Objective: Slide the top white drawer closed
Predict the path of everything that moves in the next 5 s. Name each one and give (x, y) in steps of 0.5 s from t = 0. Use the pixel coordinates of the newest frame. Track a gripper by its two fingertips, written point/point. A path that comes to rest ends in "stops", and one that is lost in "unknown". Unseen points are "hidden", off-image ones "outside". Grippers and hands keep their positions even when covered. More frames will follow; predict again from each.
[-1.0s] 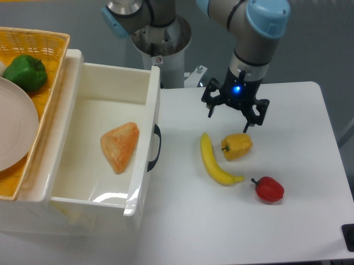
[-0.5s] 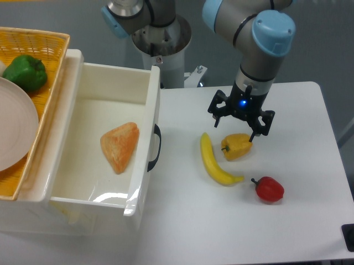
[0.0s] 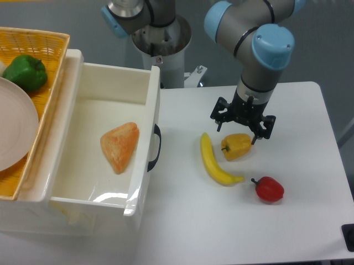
white drawer with black handle: (106, 141) (106, 141) (106, 141) (106, 141) (106, 141) (106, 141) (106, 141) (106, 141) (105, 141) (100, 140) (92, 138)
orange triangular pastry: (119, 146) (119, 146) (119, 146) (119, 146) (119, 146) (119, 146) (119, 146) (119, 146) (119, 146) (114, 145) (107, 143)
gripper: (251, 141)/(220, 128) (247, 141)/(216, 133) (230, 149)/(201, 141) (220, 160)/(191, 153) (211, 166)/(183, 160) (197, 172)/(169, 164) (194, 174)/(166, 165) (190, 175)/(162, 166) (187, 175)/(159, 166) (185, 175)/(157, 165) (179, 174)/(150, 164)

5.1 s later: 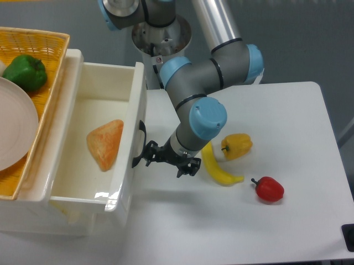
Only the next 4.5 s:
white drawer with black handle: (91, 138) (81, 136) (69, 135) (59, 134) (53, 133) (50, 133) (48, 132) (45, 132) (43, 132) (42, 132)
orange triangular pastry: (106, 143) (96, 141) (86, 140) (76, 139) (71, 138) (68, 138) (66, 137) hidden hidden hidden
gripper: (178, 174)/(149, 163) (168, 173)/(140, 162) (158, 173)/(129, 161) (149, 172)/(120, 158) (143, 172)/(114, 157) (141, 172)/(113, 157) (139, 171)/(111, 156) (138, 171)/(109, 156) (134, 170)/(106, 155) (133, 170)/(105, 155)

